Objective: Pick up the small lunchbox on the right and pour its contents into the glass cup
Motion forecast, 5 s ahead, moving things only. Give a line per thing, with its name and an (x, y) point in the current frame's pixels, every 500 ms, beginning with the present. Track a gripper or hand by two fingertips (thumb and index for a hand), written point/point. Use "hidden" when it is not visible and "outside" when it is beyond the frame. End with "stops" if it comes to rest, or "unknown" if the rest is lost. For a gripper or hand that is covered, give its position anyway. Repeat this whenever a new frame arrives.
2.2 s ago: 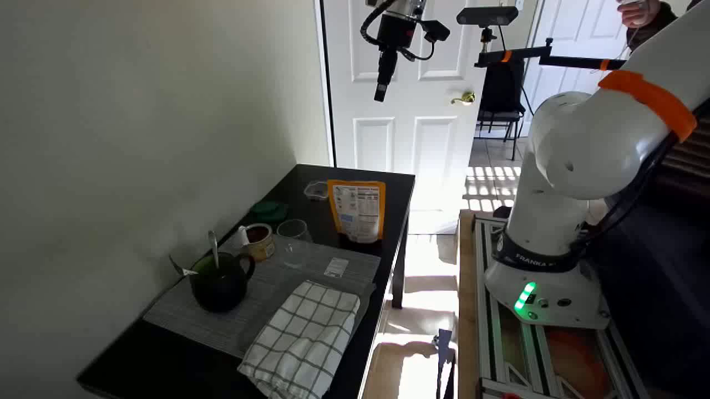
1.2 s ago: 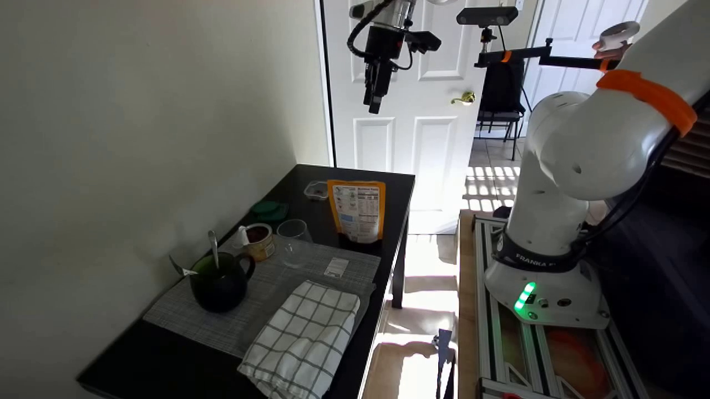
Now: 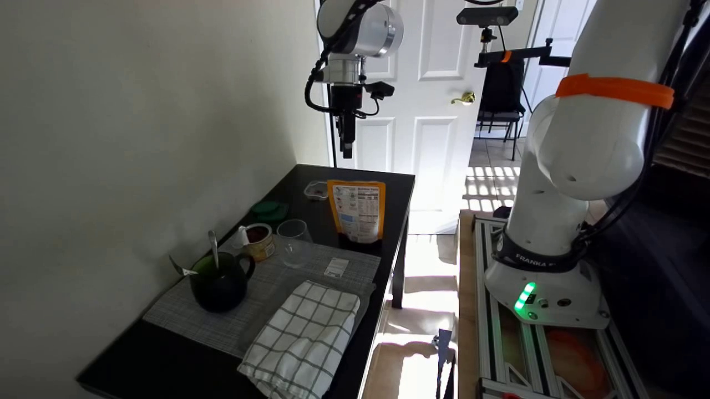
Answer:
small clear plastic lunchbox: (317, 191) (317, 191) (317, 191) (317, 191) (317, 191) (317, 191) (317, 192) (316, 192) (313, 190) (310, 189) (303, 186)
small dark red food pieces: (318, 193) (318, 193) (318, 193) (318, 193) hidden hidden hidden hidden hidden (309, 193) (304, 191)
human hand: outside outside outside outside (614, 49)/(602, 52) (611, 58)/(602, 61) (610, 63)/(601, 65) (616, 52)/(606, 55) (630, 29)/(620, 33) (643, 7)/(633, 11) outside
gripper: (344, 152)/(348, 158) (328, 158)/(321, 171) (331, 173)/(325, 182) (326, 179)/(324, 190) (323, 191)/(324, 203) (321, 187)/(323, 200) (323, 198)/(325, 208) (322, 202)/(322, 206) (318, 204)/(319, 206) (316, 198)/(316, 199) (312, 172)/(313, 173)

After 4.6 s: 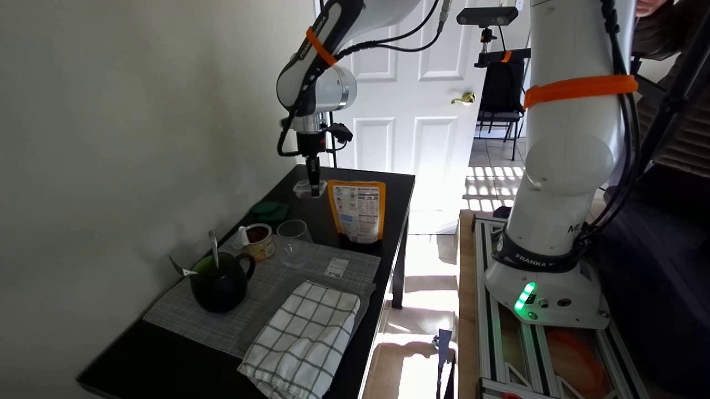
small clear plastic lunchbox: (309, 188) (302, 186) (294, 183) (291, 189) (289, 197) (287, 206) (287, 207) (286, 208) (287, 203) stops
small dark red food pieces: (309, 193) (302, 190) (295, 188) (292, 193) (290, 201) (288, 211) stops
human hand: (646, 2)/(636, 7) outside outside outside outside outside outside outside outside (609, 73)/(600, 78) (609, 74)/(599, 78)
gripper: (316, 194)/(316, 196) (311, 169)/(311, 169) (305, 180)/(306, 180) (305, 185)/(306, 185) (295, 196)/(295, 196) (295, 205)/(294, 204) (295, 201)/(293, 200) (285, 201)/(283, 198) (287, 196)/(285, 193) (289, 183)/(287, 180) (286, 185)/(285, 181)

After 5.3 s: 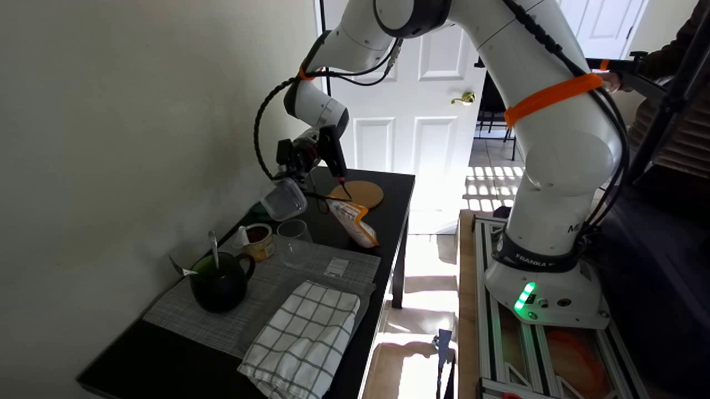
small clear plastic lunchbox: (283, 199) (283, 200) (286, 195) (294, 184) (306, 172) (317, 159) (320, 157) (318, 159) (310, 165) (310, 166) (317, 181)
small dark red food pieces: (285, 213) (290, 233) (295, 260) stops
human hand: (608, 74)/(597, 78) (606, 73)/(595, 77) (602, 72)/(591, 76) (601, 64)/(590, 68) (603, 39)/(592, 44) (606, 14)/(595, 20) (614, 14)/(604, 21) (624, 26)/(617, 33) (635, 28)/(627, 37) outside outside
gripper: (282, 185)/(281, 181) (281, 185)/(279, 182) (282, 180)/(280, 177) (289, 167)/(287, 163) (289, 167)/(288, 163) (312, 151)/(311, 148) (338, 120)/(337, 117) (331, 141)/(330, 140) (313, 166)/(312, 166) (307, 167)/(306, 168) (318, 188)/(317, 190)

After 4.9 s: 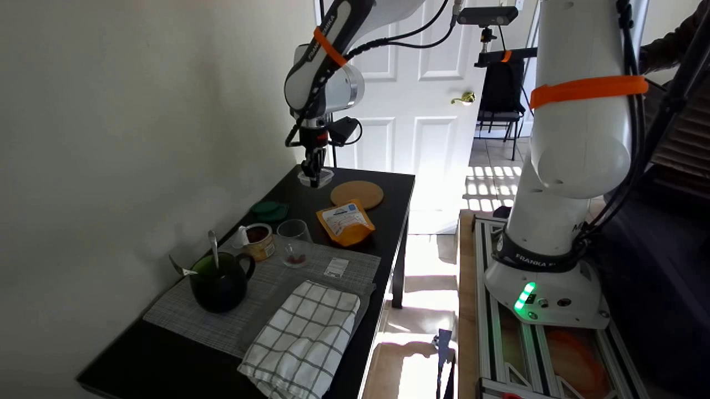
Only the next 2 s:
small clear plastic lunchbox: (315, 177) (322, 189) (318, 192) (306, 196) (304, 201)
gripper: (316, 184)/(315, 186) (326, 199)/(325, 200) (319, 199)/(318, 200) (306, 206)/(305, 208) (308, 196)/(302, 205)

